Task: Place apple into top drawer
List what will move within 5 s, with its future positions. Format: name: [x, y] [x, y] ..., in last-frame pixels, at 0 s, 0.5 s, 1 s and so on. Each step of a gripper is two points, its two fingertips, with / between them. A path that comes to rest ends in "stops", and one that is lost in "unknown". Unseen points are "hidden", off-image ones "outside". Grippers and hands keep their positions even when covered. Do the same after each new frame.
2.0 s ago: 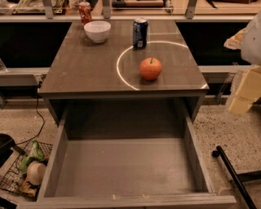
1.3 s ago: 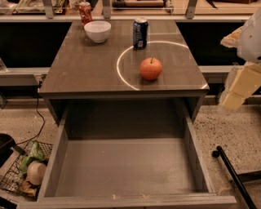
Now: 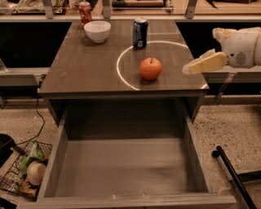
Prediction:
red apple: [150, 69] [150, 69] [150, 69] [150, 69] [150, 69] [150, 69] [150, 69] [146, 70] [144, 69] [142, 68] [140, 63]
robot gripper: [185, 71]/[214, 32] [180, 69]/[209, 31] [176, 70]/[205, 33] [163, 73]/[190, 41] [154, 77]/[179, 48] [144, 81]/[166, 54] [137, 82]/[153, 58] [136, 76]/[146, 60] [135, 74]/[145, 59] [133, 73]/[143, 58] [131, 71]/[140, 52]

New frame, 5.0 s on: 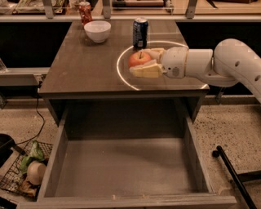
red apple: [140, 63] [148, 80] [154, 100] [150, 115] [148, 125] [148, 131] [146, 140] [143, 140] [138, 142] [136, 140] [131, 142]
robot gripper: [131, 71]/[140, 52] [139, 89]/[147, 68] [146, 109]/[152, 89] [142, 124]/[148, 104] [141, 133]/[147, 113] [140, 139]/[146, 120] [139, 148]/[144, 129] [136, 149]/[141, 129] [131, 152]/[134, 130] [130, 152]/[132, 128] [126, 154]/[126, 130]

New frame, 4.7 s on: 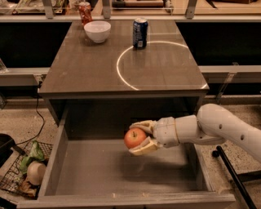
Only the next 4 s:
red apple: [135, 139] [129, 143] [123, 147] [118, 151] [117, 153] [116, 156] stops
robot gripper: [130, 151]/[131, 127] [124, 155]/[124, 131] [118, 159]/[117, 135] [113, 163]/[113, 139] [112, 166]/[112, 142] [111, 168]/[112, 145] [111, 169]/[111, 146] stops

